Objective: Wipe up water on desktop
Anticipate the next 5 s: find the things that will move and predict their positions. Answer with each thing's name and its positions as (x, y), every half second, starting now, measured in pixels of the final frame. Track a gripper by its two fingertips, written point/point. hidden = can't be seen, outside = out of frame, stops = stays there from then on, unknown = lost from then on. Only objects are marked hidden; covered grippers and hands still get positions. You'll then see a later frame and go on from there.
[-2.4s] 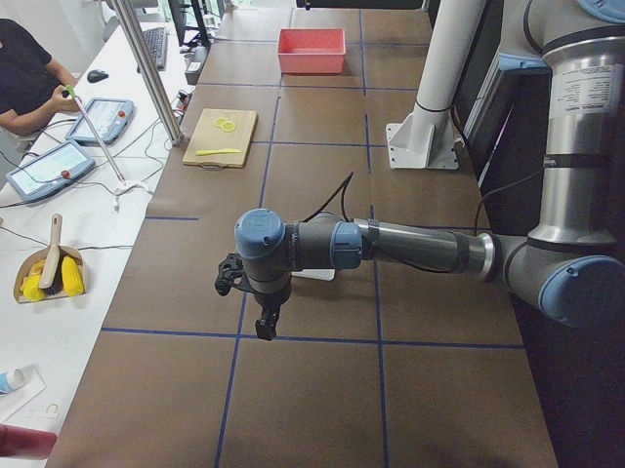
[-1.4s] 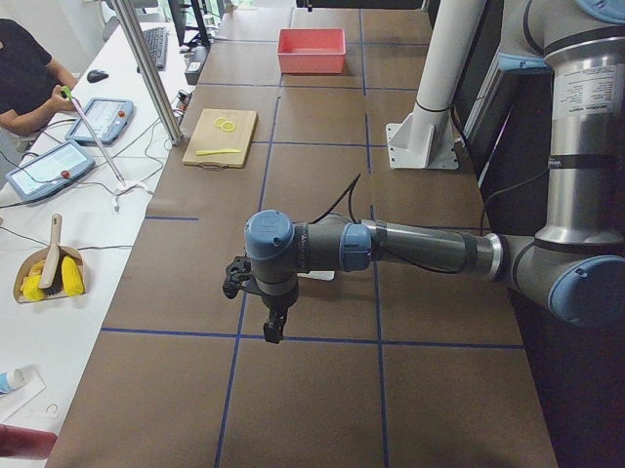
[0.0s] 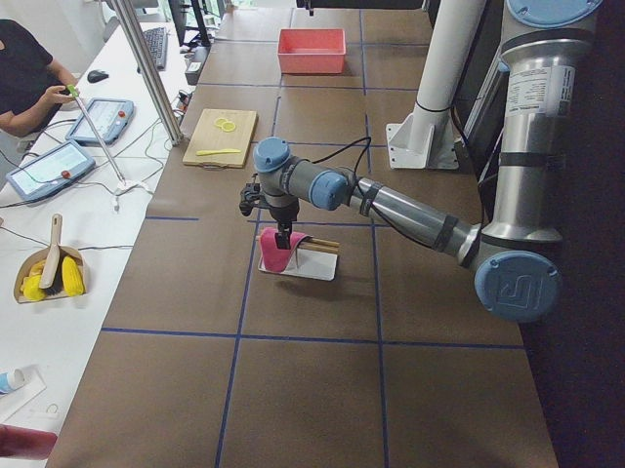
pink cloth: (279, 249) (279, 249) (279, 249) (278, 248) (277, 248) (279, 223) (285, 178) (290, 146) (295, 124) (300, 116) (305, 110)
left gripper: (282, 249)/(284, 245) (277, 249)/(280, 245) (272, 249)/(275, 245) (272, 244)/(275, 240) (272, 238)/(275, 235) (276, 211)/(278, 209) (282, 165)/(284, 164) (289, 133)/(292, 132) (296, 110)/(299, 109) (301, 102)/(304, 101) (306, 97)/(309, 96)
right gripper: (311, 16)/(312, 16) (311, 17)/(313, 17) (311, 18)/(313, 18) (311, 18)/(313, 18) (311, 18)/(313, 18) (309, 22)/(312, 22) (307, 30)/(310, 30) (306, 38)/(310, 38) (306, 45)/(310, 46) (316, 65)/(320, 67) (324, 84)/(328, 86)

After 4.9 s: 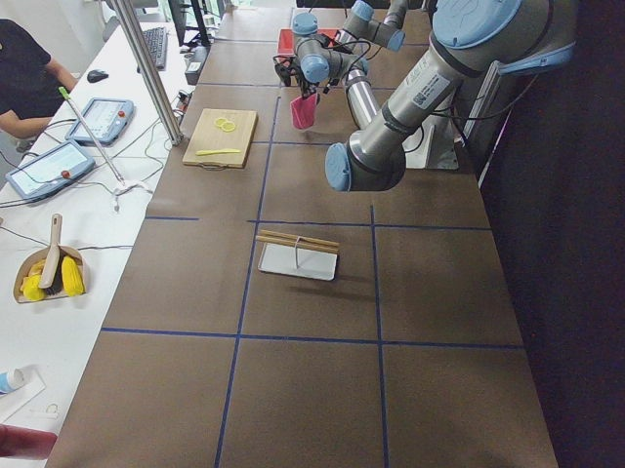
pink cloth: (304, 111) (308, 107) (312, 103) (313, 102) (315, 103) (320, 106) (325, 109) (325, 119) (323, 127) hidden hidden
left gripper: (305, 97)/(308, 97) (309, 94)/(312, 93) (313, 91)/(316, 90) (315, 91)/(320, 90) (315, 93)/(321, 91) (303, 104)/(310, 101) (291, 115)/(299, 112) (274, 132)/(281, 129) (260, 153)/(267, 149) (254, 170)/(261, 167) (250, 183)/(256, 180)
right gripper: (324, 82)/(328, 84) (325, 89)/(329, 91) (326, 97)/(330, 99) (324, 98)/(327, 100) (322, 97)/(325, 99) (325, 98)/(328, 99) (328, 99)/(331, 100) (328, 108)/(331, 109) (324, 111)/(327, 112) (320, 109)/(323, 109) (318, 115)/(321, 115)

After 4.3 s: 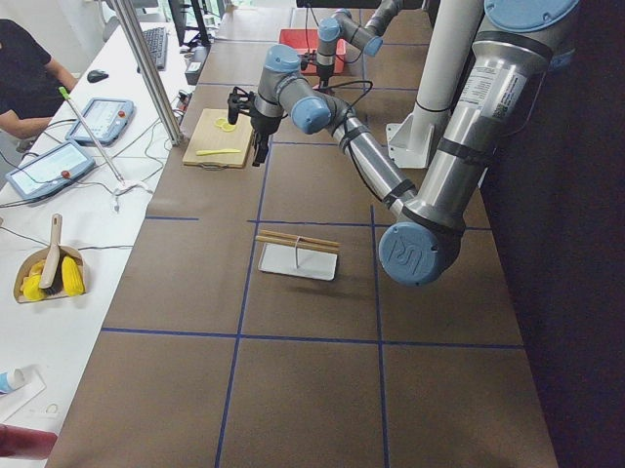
pink cloth: hidden hidden hidden hidden (319, 79) (317, 55) (315, 31) (315, 34) (313, 42) (311, 50) (311, 50)
left gripper: (256, 166)/(263, 162) (252, 179)/(257, 175) (249, 188)/(254, 185) (249, 191)/(253, 188) (248, 194)/(252, 191) (251, 196)/(255, 193) (254, 198)/(258, 195) (256, 198)/(260, 195) (266, 229)/(270, 226) (279, 270)/(282, 266) (288, 293)/(291, 289)
right gripper: (320, 106)/(323, 106) (319, 113)/(321, 113) (318, 111)/(321, 111) (319, 94)/(322, 94) (320, 76)/(323, 76) (318, 50)/(321, 50) (315, 26)/(318, 26) (314, 29)/(317, 29) (311, 24)/(314, 24) (309, 17)/(311, 17) outside

